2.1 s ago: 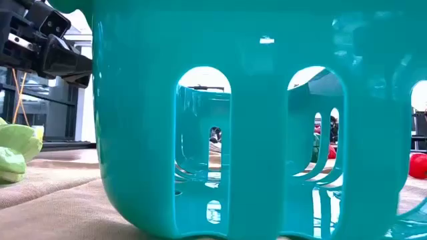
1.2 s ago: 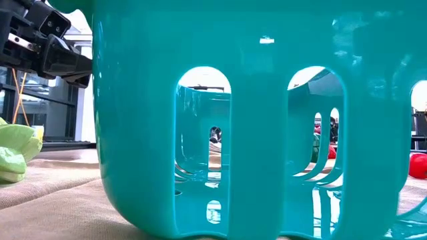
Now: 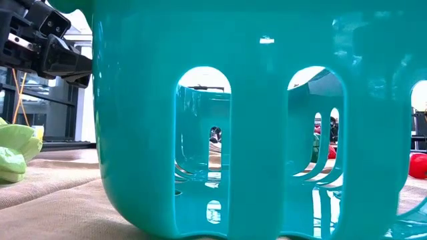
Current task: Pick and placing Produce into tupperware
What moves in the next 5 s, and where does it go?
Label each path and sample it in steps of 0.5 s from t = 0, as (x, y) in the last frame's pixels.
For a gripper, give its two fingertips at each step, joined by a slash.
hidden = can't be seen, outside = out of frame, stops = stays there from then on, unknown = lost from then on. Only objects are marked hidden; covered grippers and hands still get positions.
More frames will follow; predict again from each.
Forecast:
black robot gripper: (105, 69)/(109, 72) (104, 64)/(106, 67) (103, 63)/(103, 66) (103, 63)/(103, 67) (103, 64)/(103, 68) (102, 46)/(102, 49) (100, 10)/(100, 14) outside outside outside outside

